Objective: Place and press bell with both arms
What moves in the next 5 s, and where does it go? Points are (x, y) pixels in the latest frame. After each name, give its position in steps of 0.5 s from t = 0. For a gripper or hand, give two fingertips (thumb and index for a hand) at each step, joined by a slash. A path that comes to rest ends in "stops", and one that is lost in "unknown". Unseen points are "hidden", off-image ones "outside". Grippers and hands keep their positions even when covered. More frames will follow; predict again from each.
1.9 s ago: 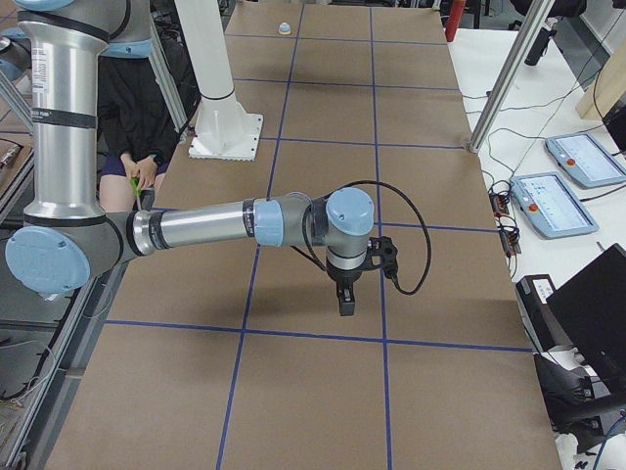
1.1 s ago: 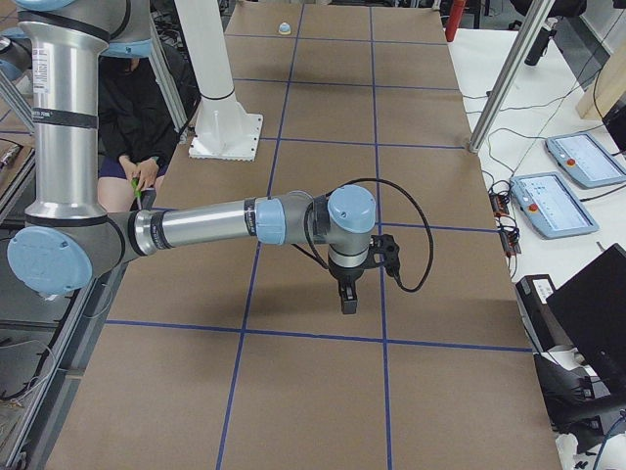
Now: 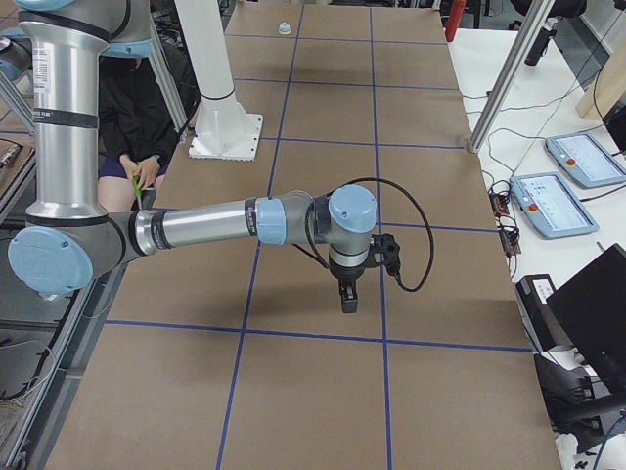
robot's left gripper: outside/(354, 0) (350, 8)/(345, 16) (321, 21)/(315, 28) (300, 21)/(294, 28) (291, 24)/(286, 31) (287, 27)/(282, 34) stops

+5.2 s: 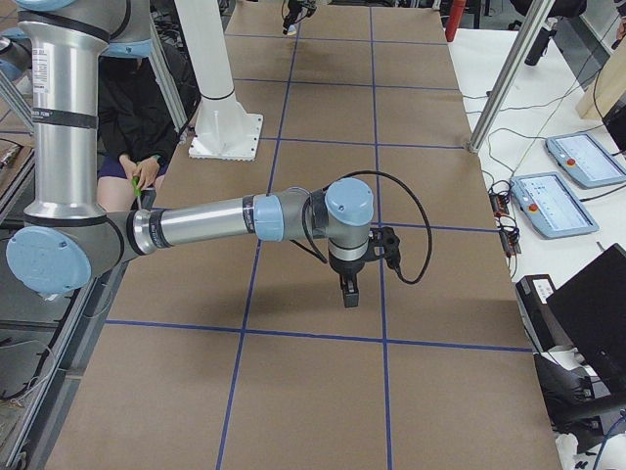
small blue and white bell: (291, 29) (306, 39) (329, 55) (340, 83) (352, 110) (357, 130) (355, 137) stops
robot's left gripper: (287, 31)/(283, 35) (303, 41)/(299, 46) (325, 54)/(322, 59) (338, 75)/(336, 82) (350, 111)/(349, 120) (352, 128)/(352, 137) (351, 134)/(351, 144) (354, 129)/(354, 143) (376, 106)/(378, 119) (391, 78)/(392, 91) (384, 47)/(380, 58)
robot's right gripper: (344, 269)/(349, 302) (344, 269)/(349, 302) (344, 269)/(350, 302) (345, 268)/(351, 301) (346, 267)/(352, 300) (346, 266)/(352, 299) (346, 265)/(352, 298) (348, 259)/(355, 292) (366, 237)/(377, 268) (380, 195)/(395, 220) (379, 159)/(391, 180)

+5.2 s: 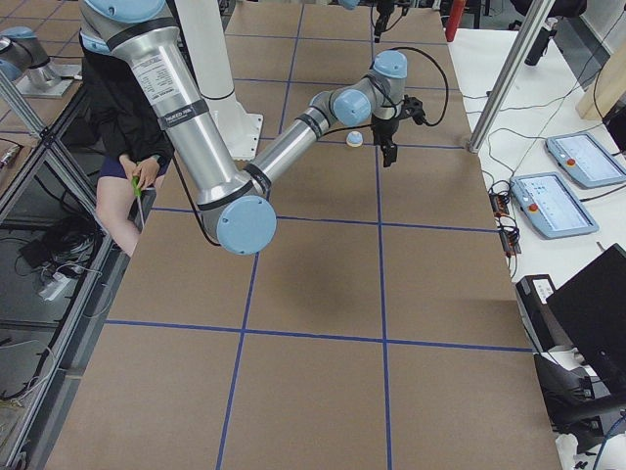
robot's left gripper: (381, 33)/(375, 44) (371, 5)/(364, 14) outside outside stops
robot's right gripper: (377, 146)/(386, 167) (372, 121)/(377, 139) (369, 109)/(373, 125) (363, 110)/(367, 124) (358, 123)/(360, 129) (356, 131)/(356, 131) (355, 133)/(355, 133) (354, 135)/(354, 135) (354, 133)/(354, 133) (361, 126)/(361, 127) (377, 135)/(379, 148)

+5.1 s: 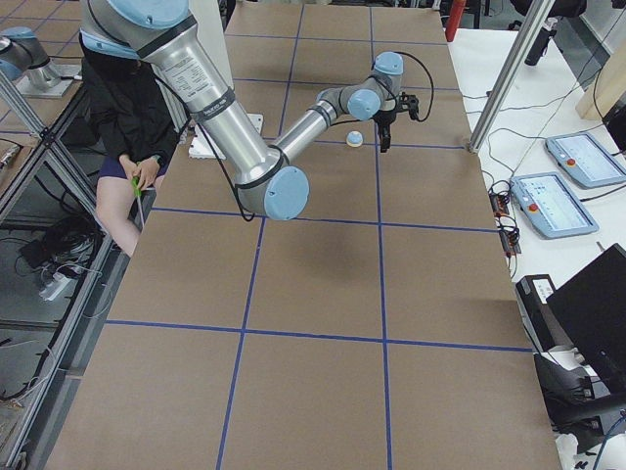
robot's right gripper: (380, 136)/(382, 151) (394, 176)/(403, 198) (391, 232)/(406, 258) (372, 278)/(381, 313) (353, 286)/(359, 322) (352, 283)/(359, 316) (351, 282)/(358, 314) (348, 279)/(356, 311) (346, 279)/(354, 311) stops

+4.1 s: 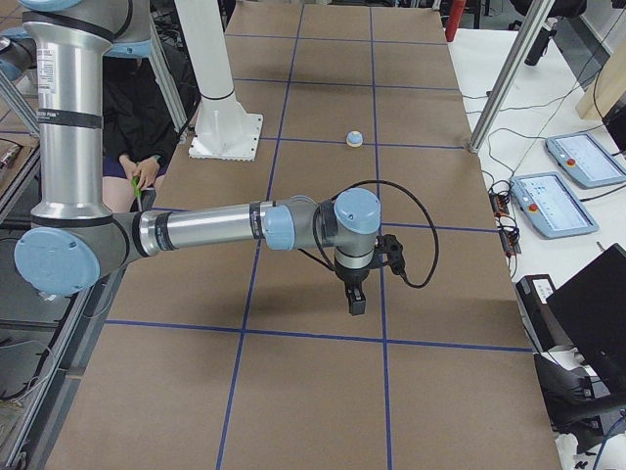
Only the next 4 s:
human hand on the left: (137, 174)/(133, 181) (137, 174)/(133, 181) (137, 174)/(133, 181) (137, 174)/(133, 181) (137, 174)/(133, 181) (137, 174)/(133, 181) (136, 173)/(131, 180) (130, 158)/(130, 166) (121, 134)/(131, 142)
robot's right gripper: (346, 278)/(354, 310) (346, 276)/(354, 308) (347, 272)/(355, 304) (347, 267)/(356, 298) stops

